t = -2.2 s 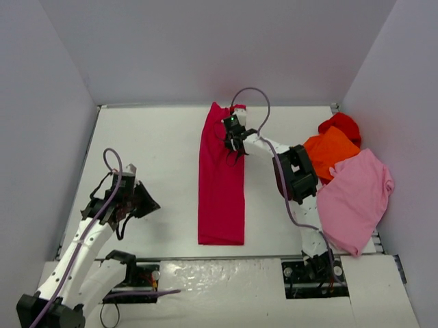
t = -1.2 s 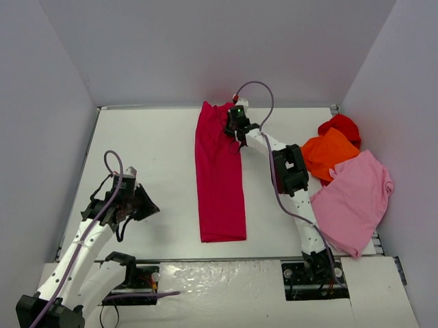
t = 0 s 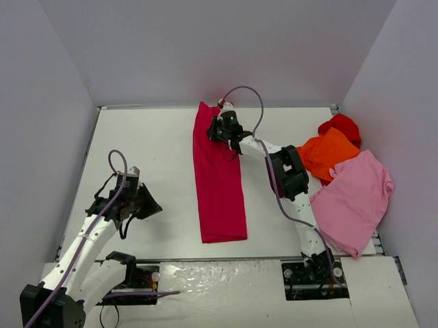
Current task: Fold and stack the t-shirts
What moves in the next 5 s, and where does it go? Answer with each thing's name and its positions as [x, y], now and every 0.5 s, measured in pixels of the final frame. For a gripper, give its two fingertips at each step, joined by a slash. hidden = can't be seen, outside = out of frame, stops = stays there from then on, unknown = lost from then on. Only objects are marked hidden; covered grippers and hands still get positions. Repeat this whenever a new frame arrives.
robot's left gripper: [160, 208]/[160, 208] [161, 209]/[161, 209] [168, 209]/[168, 209] [190, 213]/[191, 212] [205, 221]/[206, 219] [210, 221]/[211, 220] [192, 244]/[198, 235] [201, 236]/[206, 225] [220, 222]/[224, 212] [210, 233]/[216, 223] [204, 245]/[212, 236]
robot's right gripper: [206, 134]/[206, 134] [193, 148]/[194, 147] [232, 147]/[234, 147] [236, 193]/[248, 194] [243, 218]/[255, 220] [236, 221]/[247, 224] [235, 223]/[246, 225] [236, 225]/[247, 227] stops

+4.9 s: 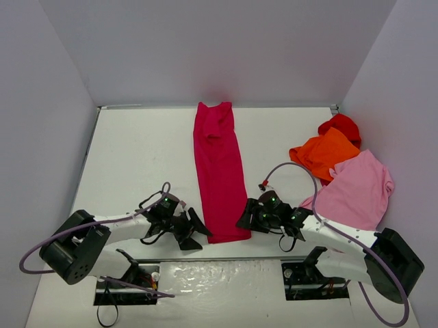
crimson t-shirt: [220, 174] [220, 174] [219, 173] [219, 173] [218, 173] [217, 165] [218, 158] [219, 153] [218, 148] [218, 145] [218, 144]
robot's left gripper: [204, 245]/[212, 235] [208, 240]/[217, 231] [210, 238]/[210, 238] [210, 239]/[210, 239] [210, 230]/[210, 230] [208, 219]/[208, 219] [207, 185]/[207, 185] [212, 172]/[212, 172] [203, 154]/[203, 154] [203, 157]/[203, 157] [196, 155]/[199, 152]
robot's right gripper: [237, 227]/[246, 229] [238, 227]/[246, 229] [240, 227]/[244, 228] [244, 229]/[245, 229] [243, 227]/[243, 227] [238, 207]/[238, 207] [242, 183]/[242, 183] [229, 157]/[229, 157] [231, 149]/[231, 149] [234, 146]/[234, 146] [230, 141]/[247, 143]

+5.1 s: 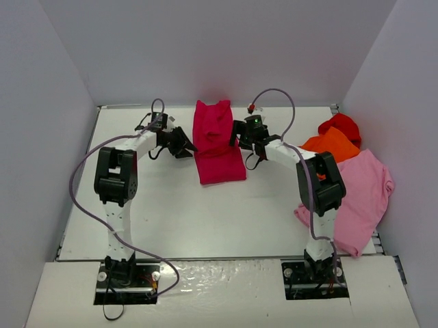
crimson t-shirt: [218, 144] [218, 144] [218, 144] [218, 163] [219, 178] [220, 183] stops
robot's left gripper: [195, 155]/[198, 152] [212, 169]/[213, 169] [221, 165]/[221, 165] [217, 195]/[217, 195] [206, 226]/[206, 226] [196, 215]/[196, 215] [205, 215]/[205, 215] [203, 222]/[203, 222] [203, 224]/[205, 223] [206, 231]/[211, 227] [198, 229]/[204, 225]
robot's right gripper: [231, 141]/[248, 144] [234, 166]/[234, 166] [228, 164]/[228, 164] [233, 193]/[233, 193] [232, 237]/[232, 237] [227, 221]/[227, 221] [223, 201]/[223, 201] [234, 159]/[234, 159] [234, 193]/[250, 193] [246, 221]/[258, 224] [237, 220]/[248, 224]

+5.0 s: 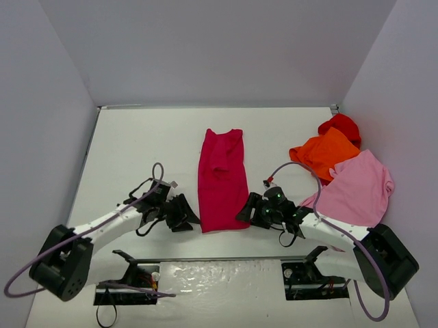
crimson t-shirt: [223, 182] [223, 182] [223, 182] [223, 182] [225, 183] [222, 186] [217, 188] [215, 187] [216, 172] [217, 159] [220, 153]
robot's left gripper: [194, 227]/[199, 222] [188, 229]/[194, 223] [202, 221]/[206, 215] [205, 217]/[209, 212] [206, 217]/[206, 217] [202, 231]/[202, 231] [190, 225]/[190, 225] [193, 202]/[193, 202] [203, 173]/[203, 173] [209, 152]/[209, 152] [208, 154]/[208, 154]
robot's right gripper: [237, 220]/[247, 224] [236, 219]/[247, 222] [237, 219]/[247, 223] [242, 223]/[247, 225] [247, 227]/[247, 227] [247, 236]/[247, 236] [241, 233]/[241, 233] [244, 199]/[244, 199] [239, 176]/[239, 176] [236, 153]/[236, 153] [238, 146]/[240, 147]

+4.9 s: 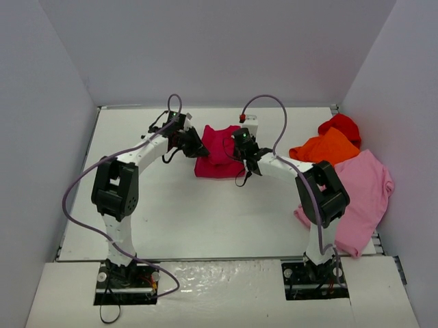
crimson t-shirt: [220, 154] [220, 152] [220, 153] [219, 154] [218, 155] [218, 154] [217, 174] [217, 199] [216, 219] stops
robot's left gripper: [210, 154]/[210, 154] [202, 160]/[207, 156] [192, 154]/[198, 150] [180, 176]/[186, 172] [178, 193]/[184, 189] [178, 199]/[184, 194] [180, 198]/[186, 194] [180, 202]/[186, 198] [177, 209]/[185, 204] [192, 202]/[200, 196] [198, 195]/[206, 190]
robot's right gripper: [239, 147]/[239, 148] [230, 143]/[249, 144] [226, 158]/[226, 158] [219, 169]/[219, 169] [214, 127]/[214, 127] [225, 152]/[225, 152] [219, 172]/[219, 172] [221, 226]/[221, 226] [219, 214]/[238, 212] [238, 227]/[256, 228] [235, 230]/[251, 230]

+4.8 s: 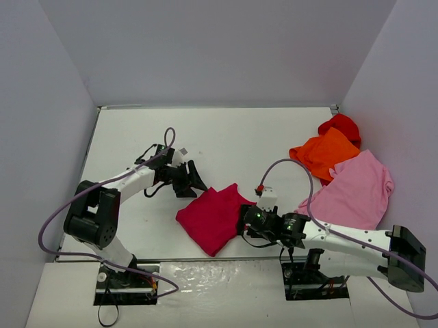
robot's left gripper: [198, 195]/[206, 190] [199, 197]/[207, 191] [200, 196]/[208, 191] [201, 196]/[209, 191] [202, 197]/[209, 192] [201, 199]/[209, 194] [205, 197]/[205, 197] stops
robot's right gripper: [238, 227]/[255, 228] [231, 231]/[247, 231] [226, 223]/[241, 223] [225, 222]/[241, 221] [225, 225]/[240, 224] [225, 225]/[240, 223] [231, 223]/[236, 223] [228, 221]/[241, 219] [231, 222]/[243, 220] [232, 219]/[238, 218] [235, 212]/[235, 212]

